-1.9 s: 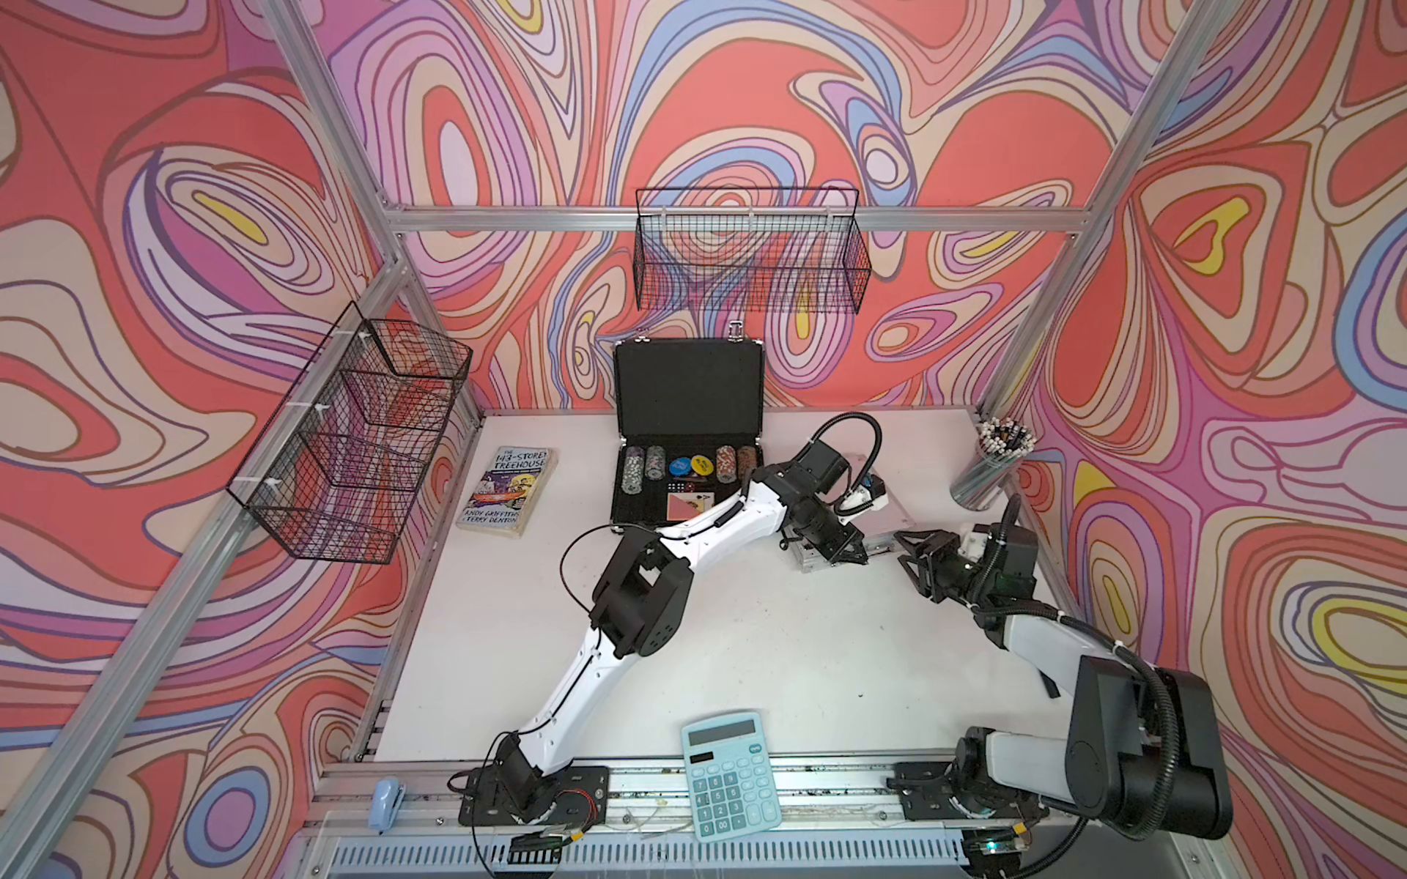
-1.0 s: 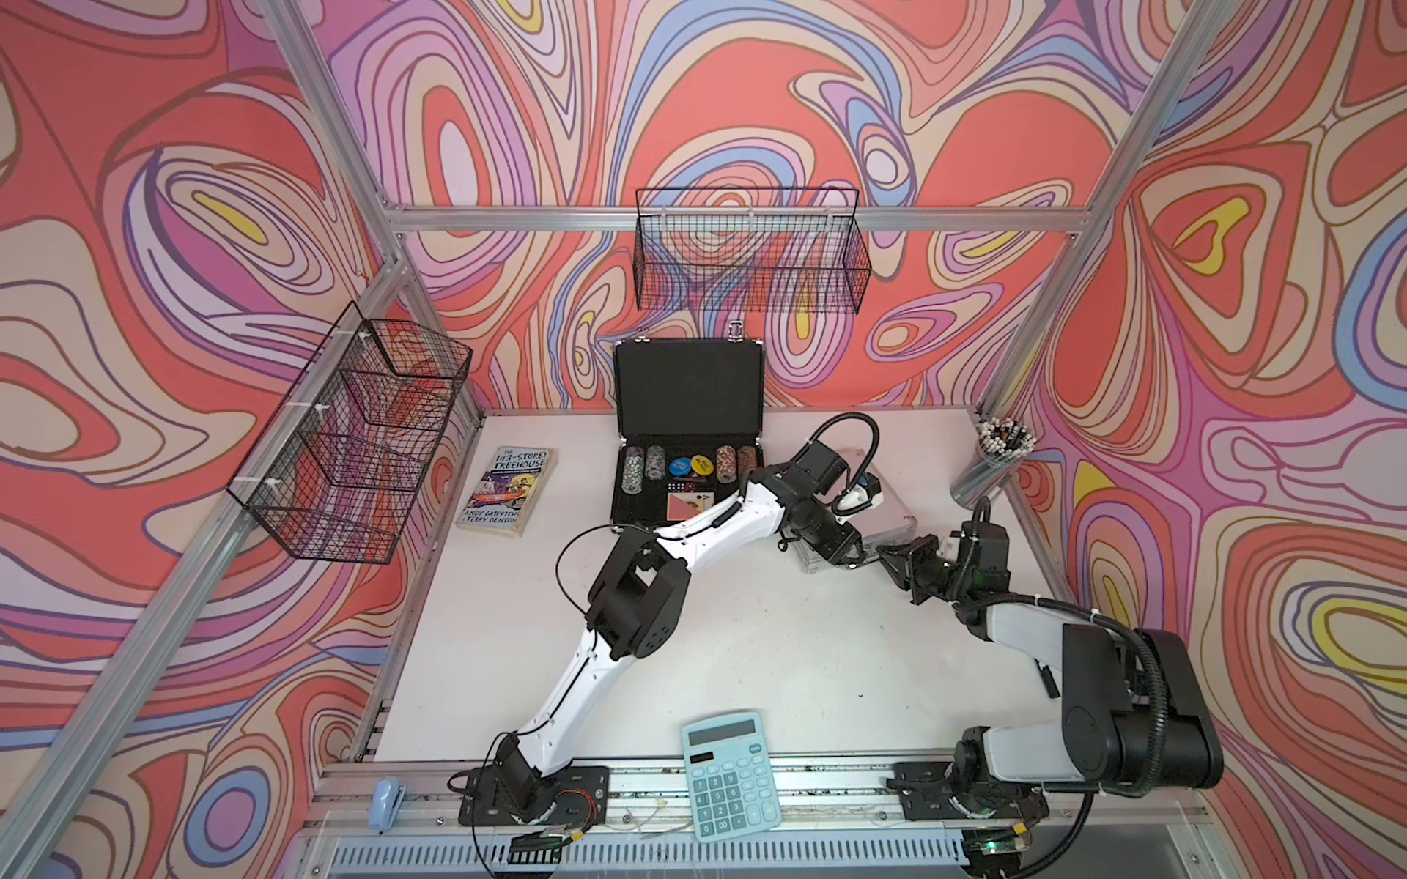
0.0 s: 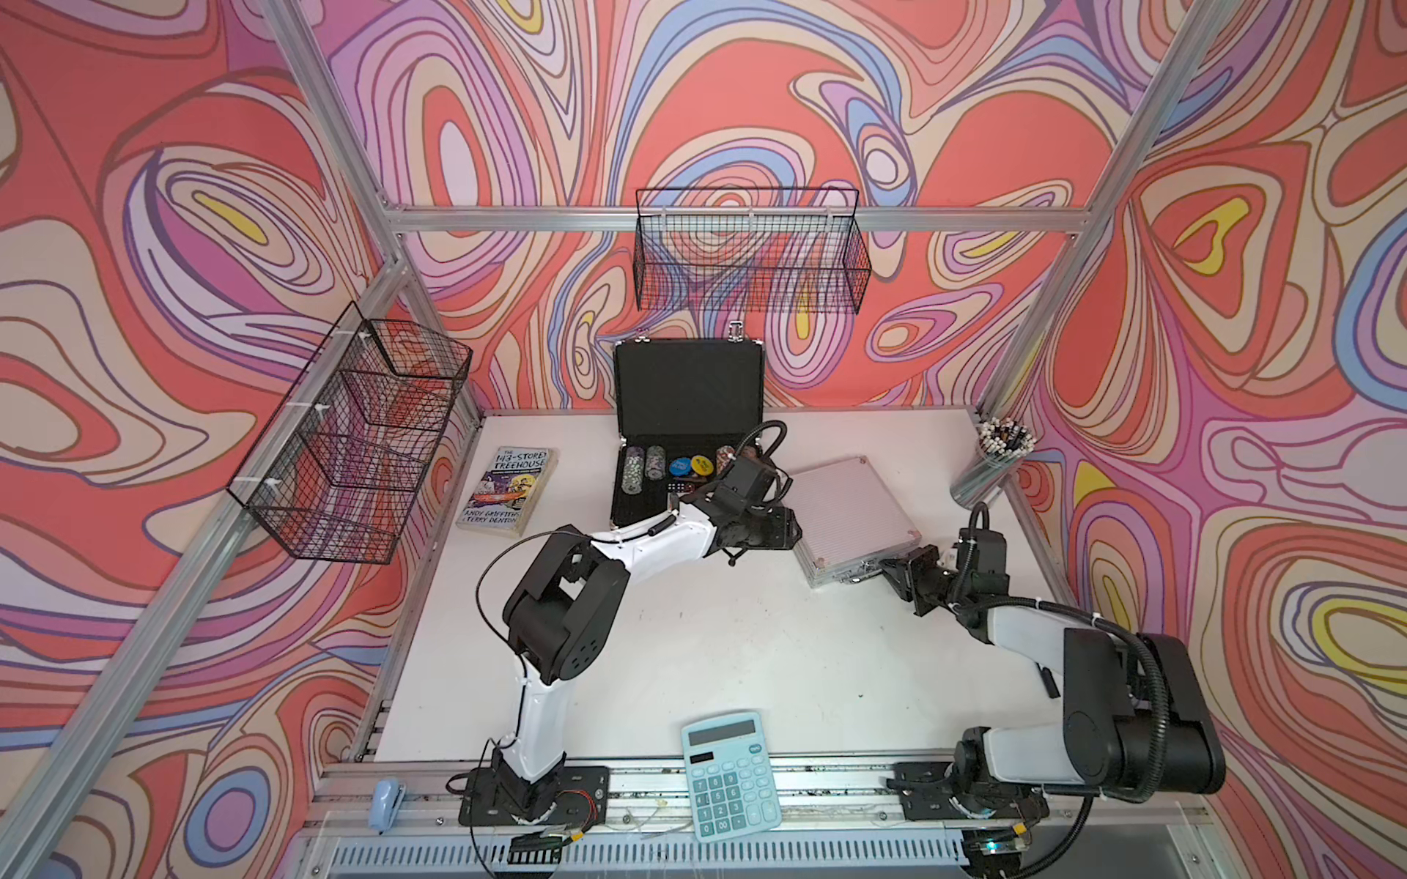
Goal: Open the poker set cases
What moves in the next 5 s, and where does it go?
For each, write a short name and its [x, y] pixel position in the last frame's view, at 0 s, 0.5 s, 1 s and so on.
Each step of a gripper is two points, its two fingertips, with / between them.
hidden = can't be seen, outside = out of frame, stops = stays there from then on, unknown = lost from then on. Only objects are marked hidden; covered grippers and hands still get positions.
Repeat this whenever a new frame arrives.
robot's left gripper: [779, 535]/[802, 534] [797, 538]/[820, 537] [808, 525]/[831, 524] [807, 500]/[829, 499] [800, 490]/[820, 490] [795, 500]/[815, 501] stops
robot's right gripper: [881, 563]/[882, 566] [882, 567]/[883, 570] [890, 573]/[890, 576] [880, 562]/[880, 566] [876, 547]/[888, 566] [886, 511]/[908, 523] [853, 557]/[878, 560] [855, 553]/[875, 557] [860, 553]/[873, 557] [865, 558]/[877, 563] [871, 544]/[888, 553]

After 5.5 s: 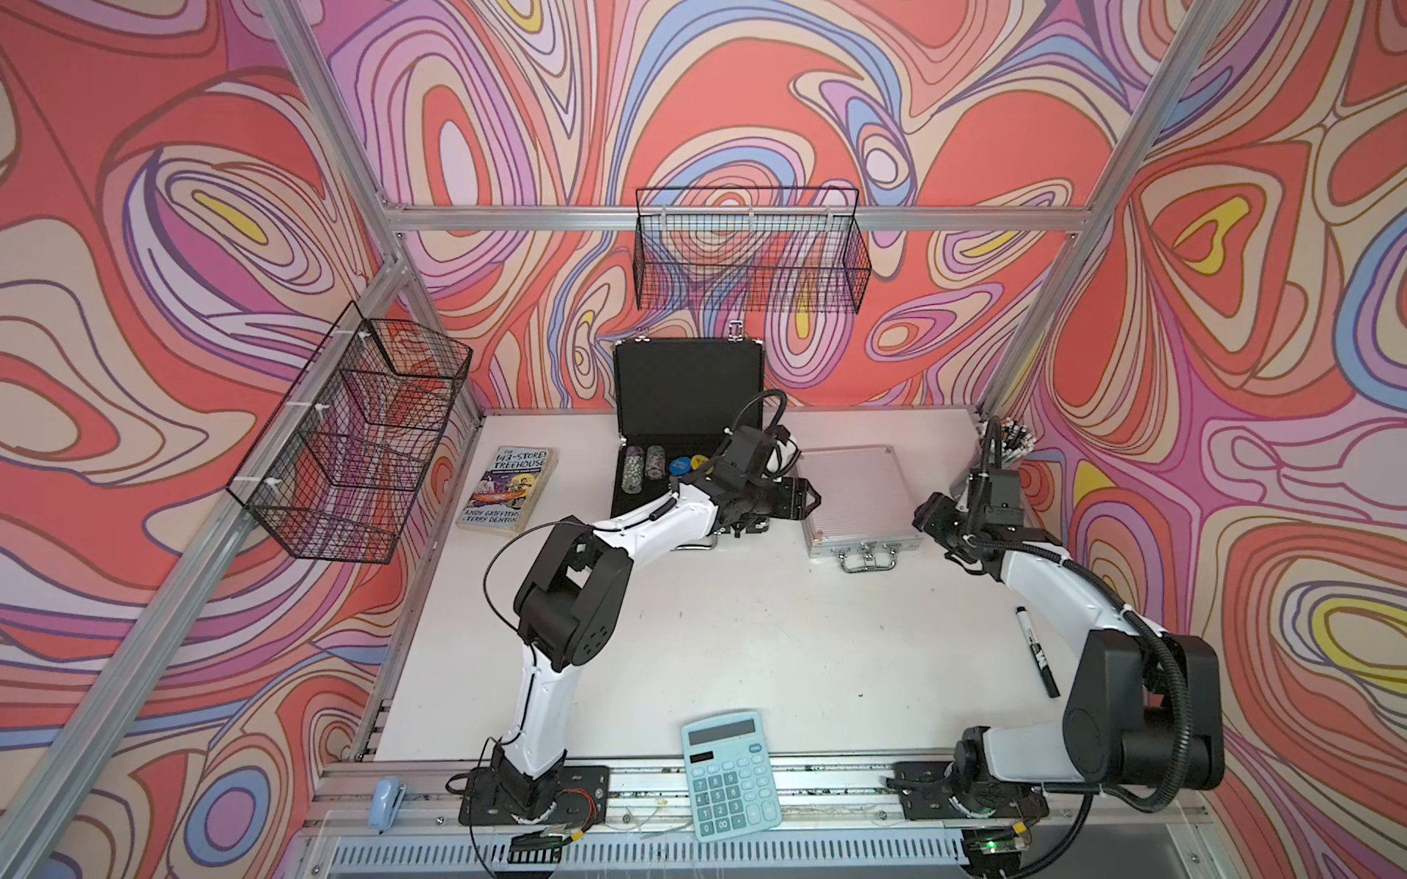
robot's left gripper: [794, 499]/[821, 501] [797, 526]/[827, 528] [810, 531]/[839, 532] [811, 531]/[840, 532] [810, 531]/[839, 533] [811, 529]/[840, 531] [811, 527]/[840, 528] [810, 505]/[842, 508] [796, 505]/[829, 511] [779, 549]/[808, 555] [784, 536]/[813, 541]
robot's right gripper: [919, 512]/[948, 532] [901, 520]/[929, 539] [894, 526]/[917, 546] [894, 520]/[916, 539] [901, 524]/[927, 546] [896, 518]/[918, 540] [900, 511]/[921, 534] [902, 495]/[919, 517] [905, 462]/[920, 483] [900, 409]/[914, 427] [898, 491]/[923, 512]

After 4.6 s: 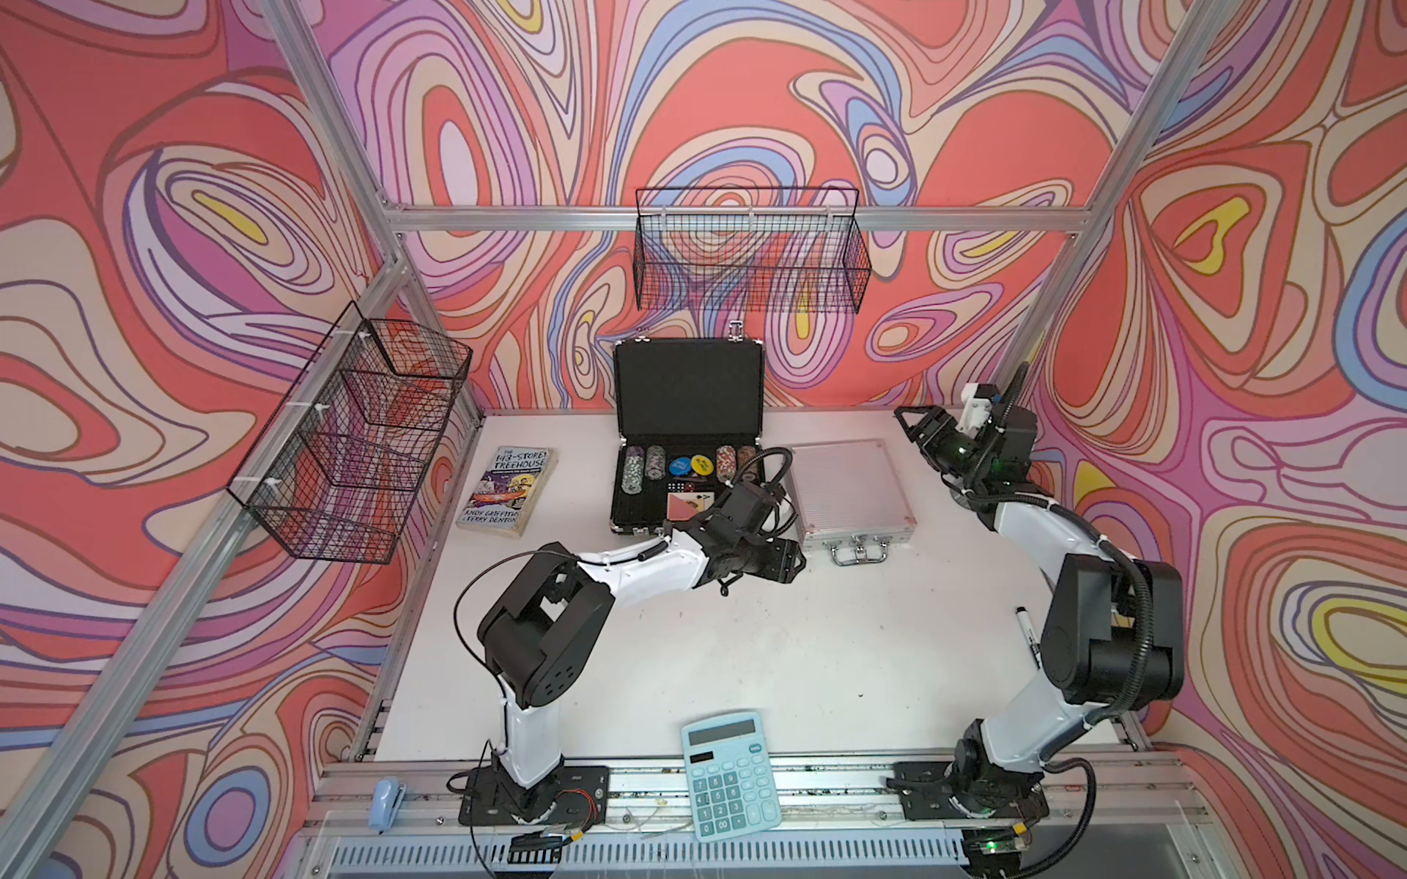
robot's left gripper: [776, 557]/[805, 563] [789, 530]/[818, 534] [799, 524]/[829, 528] [807, 518]/[836, 522] [806, 518]/[836, 522] [806, 518]/[836, 522] [805, 517]/[835, 521] [805, 514]/[834, 518] [804, 511]/[833, 515] [802, 508]/[832, 510] [801, 498]/[833, 500]
robot's right gripper: [898, 410]/[913, 429] [897, 502]/[924, 523] [888, 497]/[912, 518] [892, 506]/[913, 526] [890, 509]/[912, 530] [894, 506]/[912, 528] [897, 504]/[911, 529] [899, 501]/[912, 528] [901, 499]/[909, 527] [904, 495]/[907, 522] [908, 478]/[906, 503]

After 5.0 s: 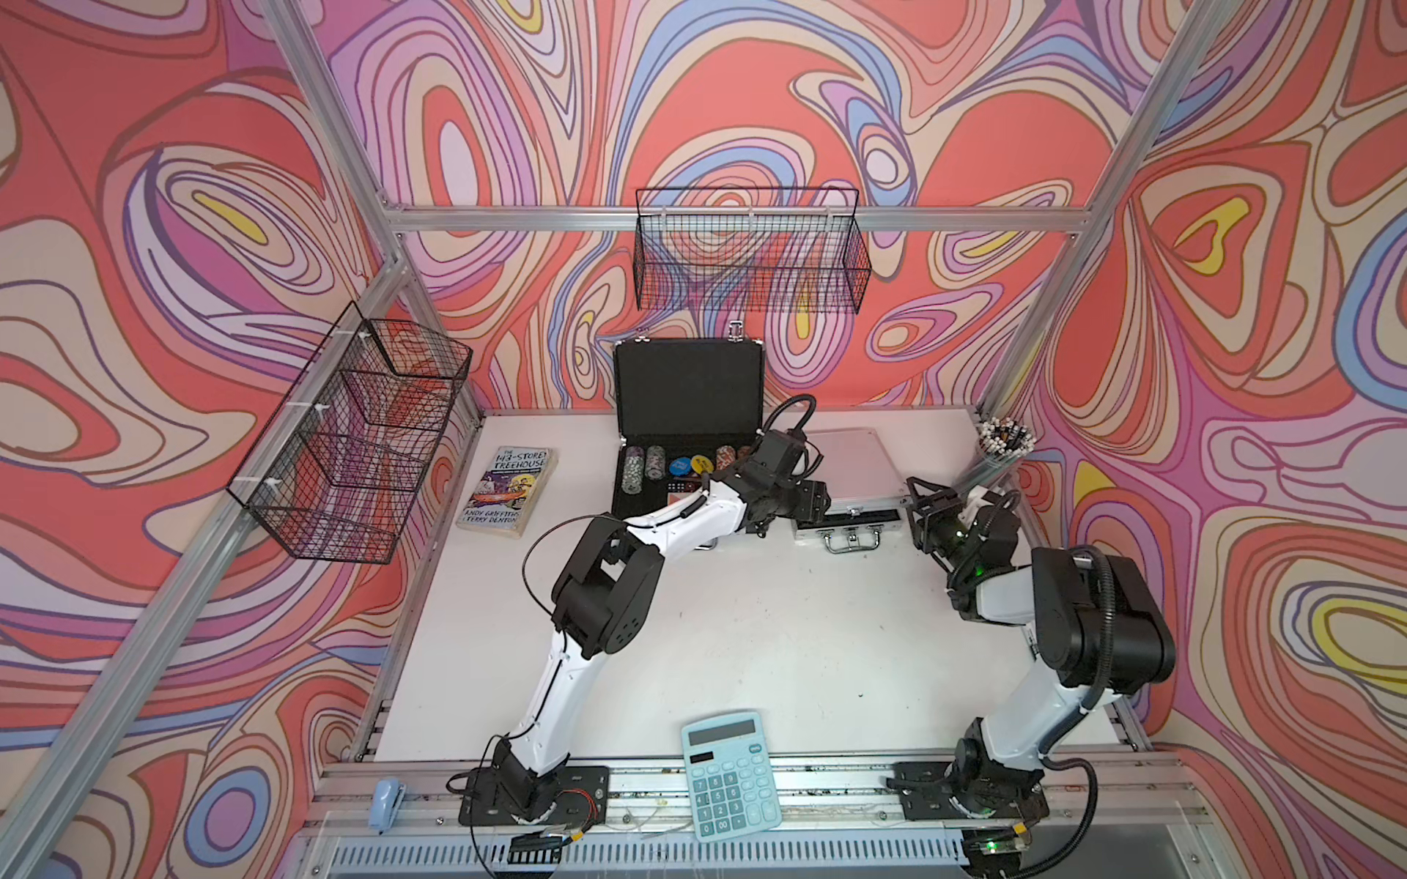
small silver poker case: [846, 488] [842, 483] [844, 475] [842, 454] [841, 448] stops
robot's left gripper: [801, 499]/[833, 502] [800, 469]/[838, 475] [766, 515]/[803, 522] [744, 535]/[780, 541] [734, 542]/[771, 547] [731, 544]/[767, 549] [739, 545]/[774, 550] [756, 532]/[787, 535] stops
robot's right gripper: [908, 479]/[907, 504] [897, 449]/[894, 472] [895, 394]/[892, 415] [874, 367]/[874, 387] [861, 358]/[863, 380] [855, 365]/[858, 388] [863, 398]/[880, 419] [896, 482]/[921, 497] [898, 494]/[921, 504] [898, 495]/[909, 500] [903, 507]/[908, 510]

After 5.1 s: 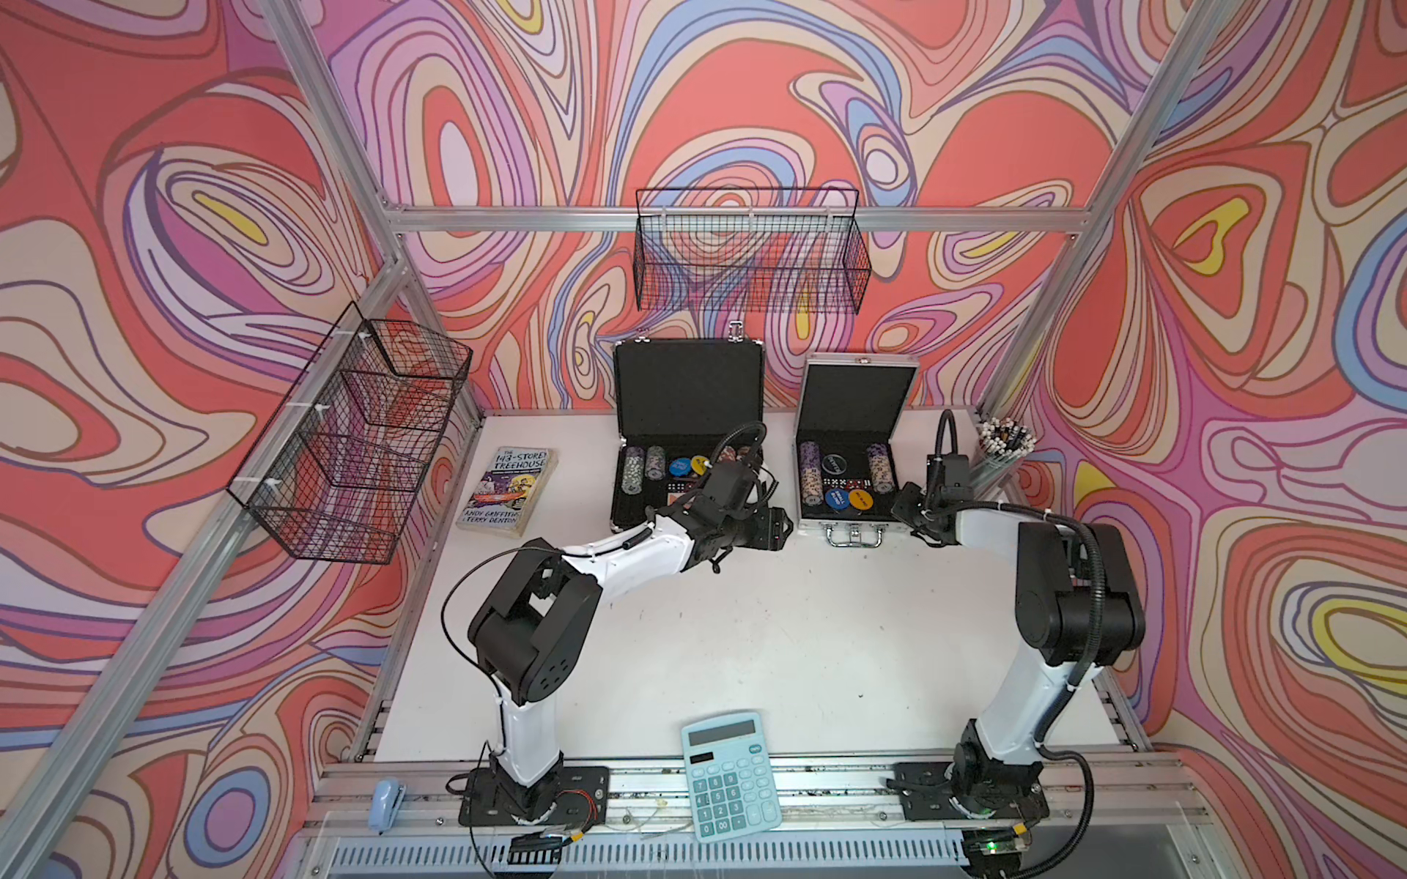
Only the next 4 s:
robot's left gripper: [760, 523]/[792, 526] [760, 524]/[792, 526] [759, 525]/[791, 528] [759, 525]/[791, 528] [748, 520]/[782, 522] [643, 482]/[685, 482] [527, 546]/[576, 534] [518, 553]/[571, 542] [531, 539]/[583, 531]
robot's right gripper: [903, 507]/[908, 510] [902, 501]/[908, 504] [899, 500]/[905, 502] [899, 499]/[906, 500] [894, 498]/[918, 503] [913, 457]/[938, 465] [916, 473]/[952, 486] [915, 516]/[958, 529] [906, 515]/[949, 524]

